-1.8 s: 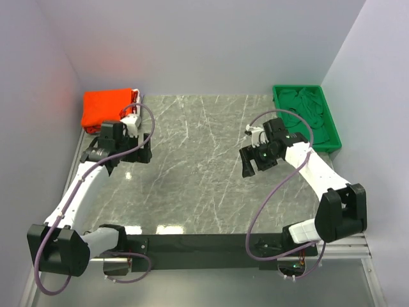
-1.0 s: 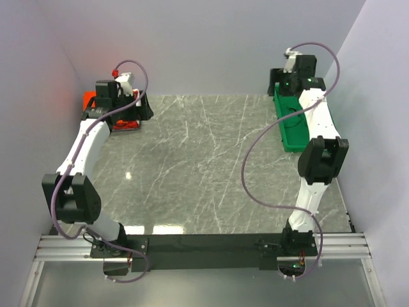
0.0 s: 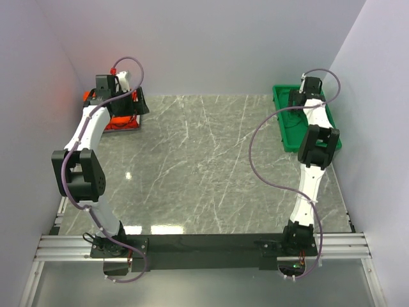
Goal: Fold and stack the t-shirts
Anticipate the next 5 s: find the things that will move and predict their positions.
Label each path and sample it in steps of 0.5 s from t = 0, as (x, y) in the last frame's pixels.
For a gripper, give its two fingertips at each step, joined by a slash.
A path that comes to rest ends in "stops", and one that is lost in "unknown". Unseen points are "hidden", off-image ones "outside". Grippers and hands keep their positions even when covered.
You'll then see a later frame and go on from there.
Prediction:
green t-shirt: (304, 116) (303, 113) (297, 101) (281, 95) (223, 145) (210, 159) (210, 159) (210, 160) (199, 160) (198, 164) (198, 164)
robot's left gripper: (129, 113)/(148, 111) (126, 113)/(145, 110) (123, 115)/(141, 112) (119, 113)/(139, 112) (118, 122)/(138, 123) (157, 145)/(168, 156) (187, 163)/(191, 176) (173, 168)/(173, 168) (156, 140)/(156, 140) (147, 132)/(155, 139) (191, 160)/(193, 176)
robot's right gripper: (291, 111)/(308, 112) (298, 114)/(298, 114) (306, 87)/(306, 87) (291, 40)/(291, 40) (200, 117)/(215, 106) (237, 147)/(249, 143) (237, 158)/(248, 157) (243, 160)/(243, 160) (230, 185)/(230, 185) (225, 176)/(231, 167) (230, 172)/(239, 169)

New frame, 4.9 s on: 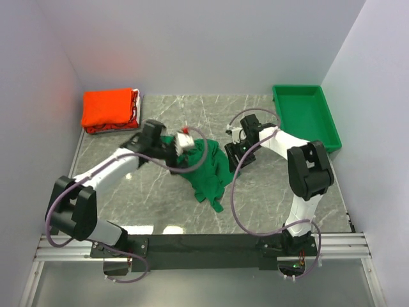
green t-shirt: (198, 164) (200, 164) (206, 164) (196, 180) stops
robot's left gripper: (186, 153)/(190, 169) (207, 172)/(206, 188) (177, 178)/(177, 178) (151, 206)/(147, 215) (145, 136)/(152, 143) (152, 145)/(153, 146) (152, 132)/(152, 132) (142, 181)/(145, 192) (136, 151)/(142, 156) (151, 150)/(159, 154) (164, 155)/(166, 155)
robot's right gripper: (230, 171)/(239, 167) (234, 170)/(234, 170) (254, 160)/(254, 160) (264, 147)/(264, 147) (262, 152)/(262, 152) (261, 150)/(261, 150) (262, 146)/(262, 146) (266, 161)/(266, 161) stops

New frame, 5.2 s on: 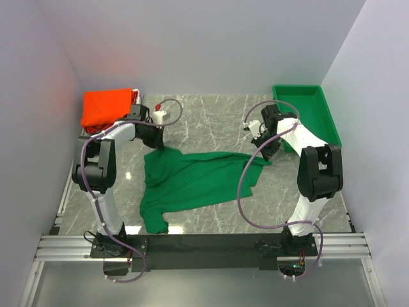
green t-shirt: (195, 182) (195, 180) (195, 180) (195, 178) (195, 174) (196, 157) (203, 118) (211, 82) (213, 85) (208, 65) (200, 31)
robot's left gripper: (164, 148)/(164, 148) (171, 136)/(176, 141) (149, 134)/(157, 138) (151, 143)/(157, 146) (162, 144)/(162, 144) (139, 101)/(139, 101) (132, 72)/(132, 72) (109, 32)/(109, 32) (101, 40)/(101, 40) (122, 38)/(122, 38) outside
robot's right gripper: (266, 160)/(266, 160) (265, 159)/(265, 159) (265, 159)/(265, 159) (264, 158)/(264, 158) (264, 157)/(264, 157) (269, 136)/(269, 136) (284, 94)/(284, 94) (309, 54)/(309, 54) (319, 44)/(319, 44) (294, 41)/(294, 41) outside

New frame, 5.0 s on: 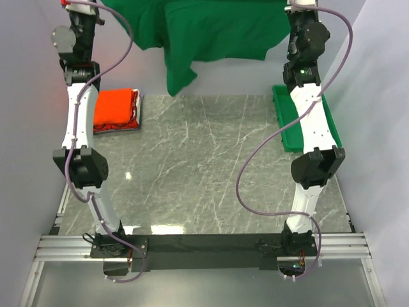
green t-shirt: (199, 29) (195, 99) (202, 129) (204, 148) (204, 148) (204, 148) (204, 148) (204, 149) (204, 150) (202, 167) (200, 169)
robot's left gripper: outside (128, 107)/(128, 107) (135, 142)/(135, 142) (134, 190)/(134, 201) (154, 166)/(156, 171) (165, 174)/(168, 178) (168, 178)/(168, 178) (175, 187)/(176, 195) (152, 164)/(154, 166) (139, 194)/(140, 196) (150, 155)/(153, 158)
robot's right gripper: outside (274, 98)/(274, 98) (275, 131)/(275, 131) (272, 195)/(273, 180) (259, 170)/(261, 167) (259, 172)/(261, 169) (260, 172)/(262, 170) (261, 172)/(263, 170) (264, 178)/(265, 176) (272, 190)/(273, 188) (256, 152)/(257, 151)

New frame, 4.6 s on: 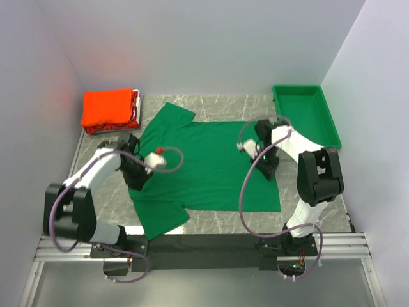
green t-shirt: (201, 168) (200, 170) (199, 172) (199, 172) (199, 172) (199, 172) (199, 172) (199, 172) (199, 171) (198, 166) (197, 160)
robot's left gripper: (140, 187)/(141, 190) (150, 158)/(152, 160) (146, 164)/(150, 167) (152, 114)/(159, 119) (152, 111)/(159, 115) (154, 108)/(163, 112) (155, 111)/(164, 114) (158, 109)/(165, 112) (168, 110)/(168, 110) (158, 100)/(158, 100) (154, 88)/(154, 88)
robot's right gripper: (269, 180)/(270, 178) (255, 156)/(257, 154) (254, 157)/(258, 154) (256, 117)/(265, 114) (258, 124)/(265, 122) (260, 126)/(262, 126) (260, 126)/(260, 126) (260, 127)/(260, 127) (260, 127)/(260, 127) (262, 119)/(262, 119) (264, 111)/(264, 111)

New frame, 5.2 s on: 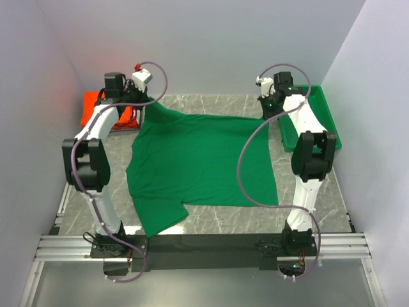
green t-shirt: (197, 162) (197, 172) (197, 178) (197, 178) (197, 178) (197, 178) (197, 178) (197, 178) (197, 178) (197, 175) (197, 174)
robot's left gripper: (149, 100)/(149, 100) (143, 137)/(143, 137) (148, 178)/(148, 178) (148, 152)/(154, 160) (163, 153)/(170, 158) (171, 158)/(175, 161) (176, 168)/(179, 174) (148, 144)/(156, 150) (142, 144)/(150, 148) (137, 142)/(144, 145) (137, 142)/(144, 144)
robot's right gripper: (264, 118)/(264, 118) (265, 144)/(265, 144) (265, 159)/(265, 159) (262, 145)/(266, 143) (257, 145)/(258, 144) (258, 145)/(259, 144) (261, 147)/(263, 146) (267, 149)/(272, 148) (266, 149)/(266, 149) (266, 143)/(266, 143) (264, 139)/(267, 139)

